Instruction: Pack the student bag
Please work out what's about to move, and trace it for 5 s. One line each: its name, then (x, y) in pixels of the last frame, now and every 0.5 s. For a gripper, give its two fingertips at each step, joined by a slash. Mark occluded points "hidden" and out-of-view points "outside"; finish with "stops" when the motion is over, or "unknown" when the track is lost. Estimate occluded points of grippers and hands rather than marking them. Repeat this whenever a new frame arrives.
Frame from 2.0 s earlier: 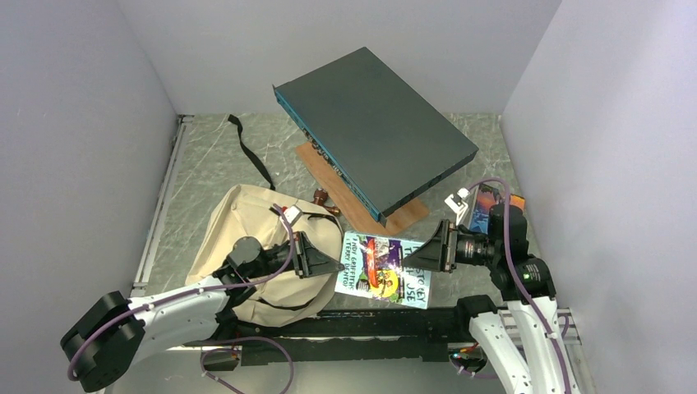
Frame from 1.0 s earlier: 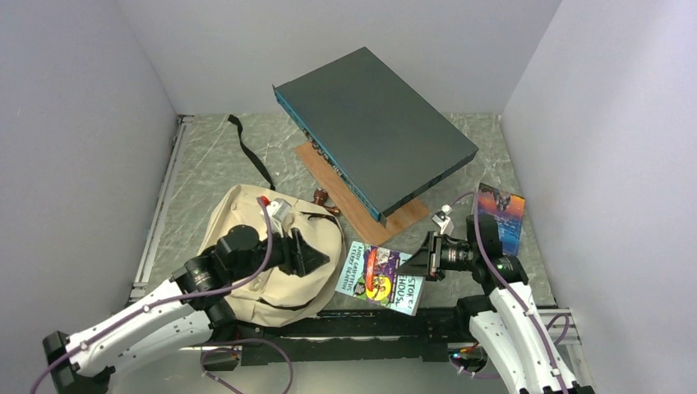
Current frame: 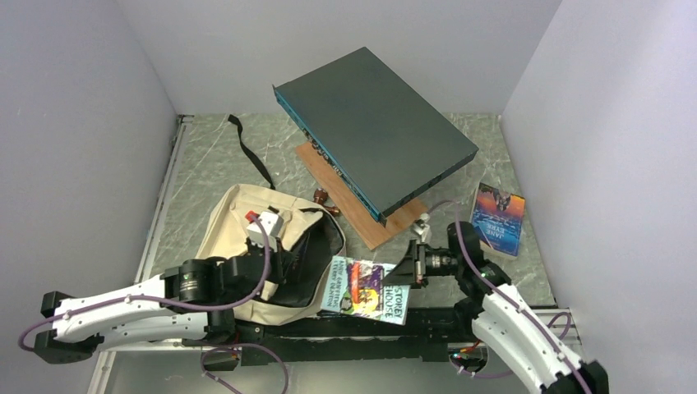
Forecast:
colorful Storey Treehouse book: (366, 290) (330, 272) (306, 268) (314, 270) (323, 272) (317, 268) hidden hidden hidden hidden hidden
robot's left gripper: (293, 254)/(293, 254) (295, 258)/(295, 258) (301, 260)/(301, 260) (304, 264)/(304, 264) (305, 265)/(305, 265) (306, 266)/(306, 266) (306, 267)/(306, 267) (307, 268)/(307, 268) (307, 267)/(307, 267) (308, 268)/(308, 268) (307, 266)/(323, 280)
robot's right gripper: (382, 282)/(383, 283) (350, 267)/(351, 269) (327, 259)/(329, 261) (318, 250)/(328, 259) (338, 262)/(356, 271) (340, 283)/(349, 286) (313, 265)/(314, 265) (302, 259)/(306, 262) (302, 257)/(308, 261) (362, 249)/(373, 257) (429, 236)/(453, 256)

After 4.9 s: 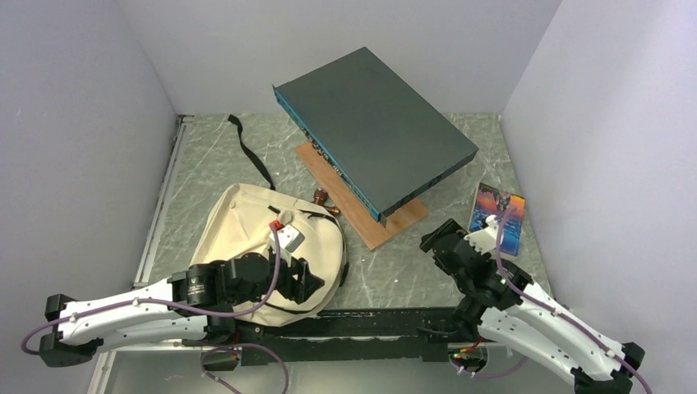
blue Jane Eyre book: (497, 221) (497, 221) (497, 221) (497, 221) (497, 221) (497, 221) (497, 221) (497, 221) (493, 221) (473, 223) (472, 224)
robot's left gripper: (307, 267)/(323, 280) (292, 258)/(309, 276) (284, 258)/(300, 279) (277, 251)/(293, 278) (281, 256)/(297, 283) (283, 256)/(299, 283) stops
robot's right gripper: (427, 237)/(450, 257) (481, 222)/(499, 249) (486, 216)/(496, 233) (476, 226)/(487, 242) (478, 210)/(489, 225) (444, 228)/(456, 242) (461, 200)/(478, 219) (486, 214)/(499, 232) (467, 227)/(473, 237) (439, 212)/(447, 221) (457, 203)/(476, 226)

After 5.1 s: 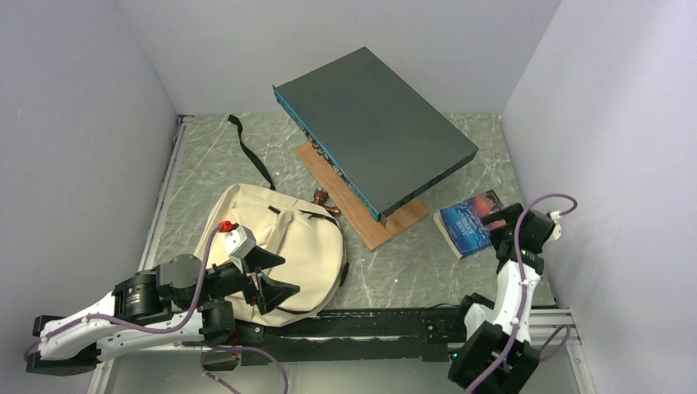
blue Jane Eyre book: (473, 224) (472, 223) (458, 213) (456, 214) (456, 216) (457, 214) (458, 211) (457, 209) (455, 216) (409, 257) (386, 293)
robot's left gripper: (285, 260)/(300, 286) (284, 262)/(298, 288) (288, 263)/(303, 290) (317, 266)/(327, 295) (364, 262)/(378, 283) (378, 261)/(390, 271) (376, 262)/(386, 274) (362, 258)/(372, 273) (344, 249)/(359, 269) (326, 251)/(343, 271) (329, 238)/(345, 256)
robot's right gripper: (485, 218)/(499, 246) (493, 219)/(502, 245) (478, 206)/(485, 218) (470, 210)/(480, 224) (465, 215)/(479, 235) (470, 211)/(476, 229) (469, 213)/(474, 225) (471, 218)/(472, 221) (469, 218)/(474, 222) (423, 251)/(426, 253) (402, 285)/(404, 285)

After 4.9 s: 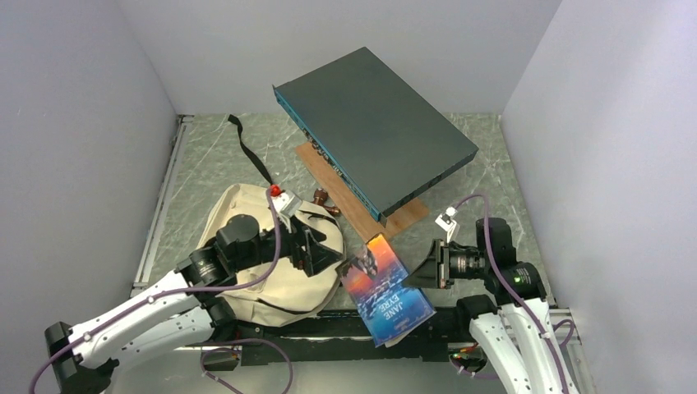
blue Jane Eyre book: (387, 291) (381, 313) (376, 309) (371, 302) (363, 282) (355, 261) (354, 252) (374, 257) (401, 258) (414, 259) (408, 262)
robot's left gripper: (326, 237)/(342, 255) (355, 256)/(362, 275) (365, 276)/(363, 282) (348, 264)/(348, 267) (334, 241)/(334, 242) (328, 232)/(328, 232) (324, 225)/(324, 224) (308, 227)/(321, 226) (304, 263)/(328, 272) (314, 265)/(341, 279) (316, 276)/(323, 280)
robot's right gripper: (403, 281)/(405, 282) (400, 301)/(401, 300) (400, 303)/(401, 302) (392, 288)/(395, 285) (386, 276)/(386, 278) (386, 270)/(383, 273) (383, 267)/(382, 268) (386, 267)/(388, 269) (424, 268)/(429, 270) (422, 273)/(427, 276) (420, 275)/(425, 277)

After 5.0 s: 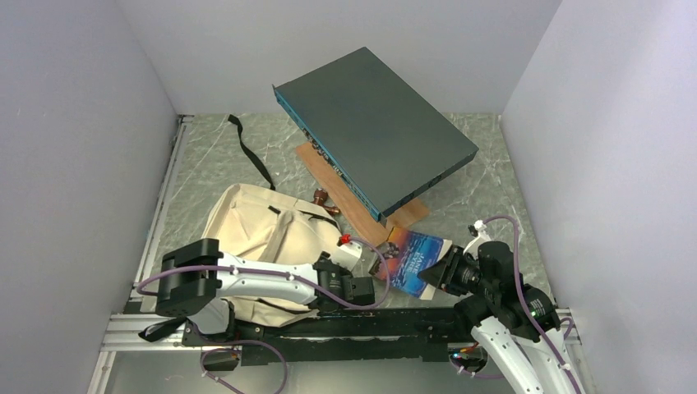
blue Jane Eyre book: (409, 261) (374, 277) (336, 267) (318, 261) (297, 256) (289, 256) (291, 255) hidden hidden hidden hidden
robot's left gripper: (314, 276)/(325, 282) (304, 261)/(304, 261) (299, 257)/(299, 257) (301, 259)/(301, 259) (303, 261)/(303, 261) (301, 261)/(301, 261) (301, 262)/(301, 262) (305, 264)/(305, 264) (306, 265)/(306, 265) (312, 278)/(312, 278) (311, 293)/(311, 293)
robot's right gripper: (420, 274)/(426, 276) (393, 283)/(396, 285) (365, 270)/(365, 274) (346, 267)/(348, 270) (318, 263)/(320, 265) (303, 263)/(306, 265) (321, 268)/(329, 273) (300, 261)/(300, 261) (296, 263)/(296, 264) (336, 265)/(337, 266) (341, 228)/(344, 229)

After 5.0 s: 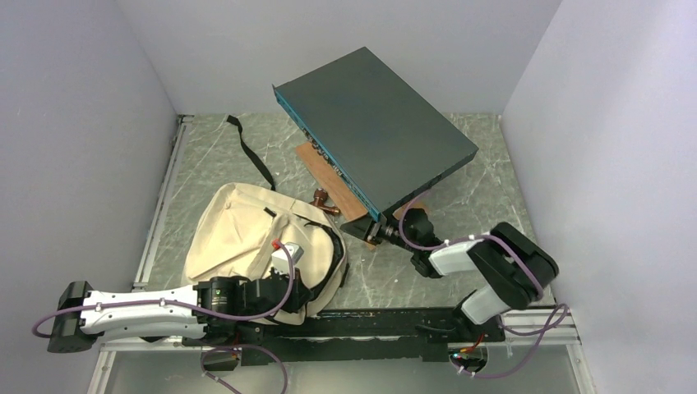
robot's left gripper: (312, 294)/(312, 294) (315, 294)/(315, 294) (292, 250)/(316, 254) (296, 225)/(316, 223) (305, 214)/(324, 215) (313, 215)/(329, 215) (314, 215)/(331, 215) (316, 222)/(333, 223) (286, 229)/(307, 231) (259, 244)/(281, 240) (255, 247)/(276, 243)
robot's right gripper: (340, 227)/(343, 229) (325, 217)/(328, 219) (325, 227)/(328, 230) (324, 231)/(328, 234) (323, 228)/(327, 232) (322, 221)/(327, 226) (321, 224)/(327, 229) (320, 226)/(327, 231) (314, 224)/(320, 228) (312, 219)/(318, 226) (322, 224)/(322, 224)

